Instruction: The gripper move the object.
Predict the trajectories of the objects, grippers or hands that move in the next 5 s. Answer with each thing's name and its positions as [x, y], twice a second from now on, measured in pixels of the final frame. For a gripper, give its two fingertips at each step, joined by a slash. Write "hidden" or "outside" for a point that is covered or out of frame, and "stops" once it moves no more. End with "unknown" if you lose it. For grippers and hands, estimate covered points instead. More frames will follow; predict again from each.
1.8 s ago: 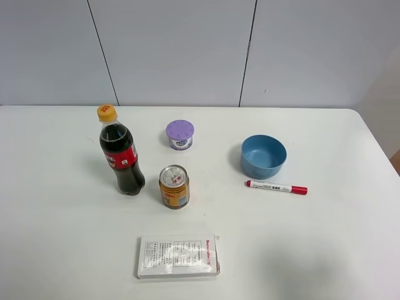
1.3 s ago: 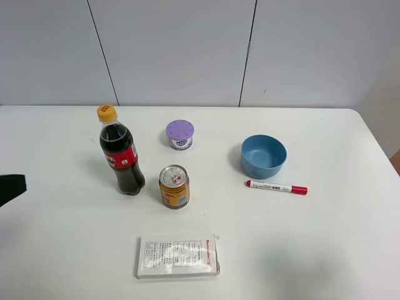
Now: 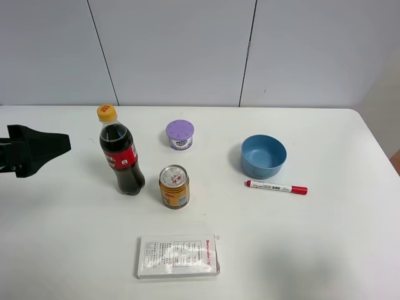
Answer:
cola bottle with yellow cap: [121, 153] [121, 153] [121, 153] [121, 153] [121, 153] [121, 153] [121, 153] [121, 153] [121, 153] [120, 154] [126, 142]
black robot gripper: [68, 137]/[70, 147] [89, 149]/[92, 158] [105, 158]/[108, 166] [110, 159]/[115, 166] [109, 152]/[119, 161] [114, 142]/[137, 150] [110, 130]/[132, 134] [111, 133]/[135, 137] [112, 137]/[138, 140] [112, 137]/[137, 142] [118, 126]/[145, 134]

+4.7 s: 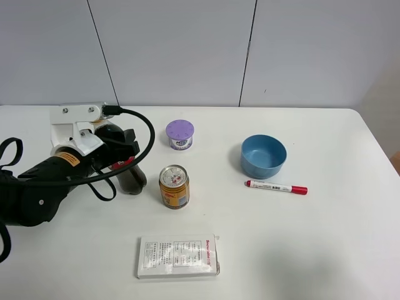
cola bottle with yellow cap: [119, 154] [135, 131] [157, 108] [178, 86] [197, 71] [207, 70] [201, 76] [202, 84] [203, 88] [204, 89] [205, 94]
black robot gripper: [111, 137]/[136, 143] [127, 116]/[154, 124] [151, 95]/[179, 102] [175, 75]/[202, 81] [197, 60]/[222, 65] [206, 59]/[231, 64] [200, 66]/[224, 70] [200, 73]/[224, 77] [201, 76]/[225, 81] [202, 78]/[226, 82] [202, 82]/[226, 86]

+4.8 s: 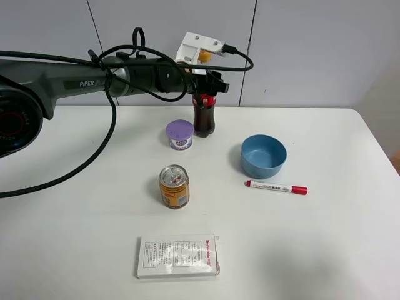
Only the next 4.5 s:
black robot gripper: [202, 83]/[226, 88] [202, 81]/[226, 85] [202, 67]/[230, 70] [202, 66]/[230, 68] [207, 39]/[231, 41] outside outside outside outside outside

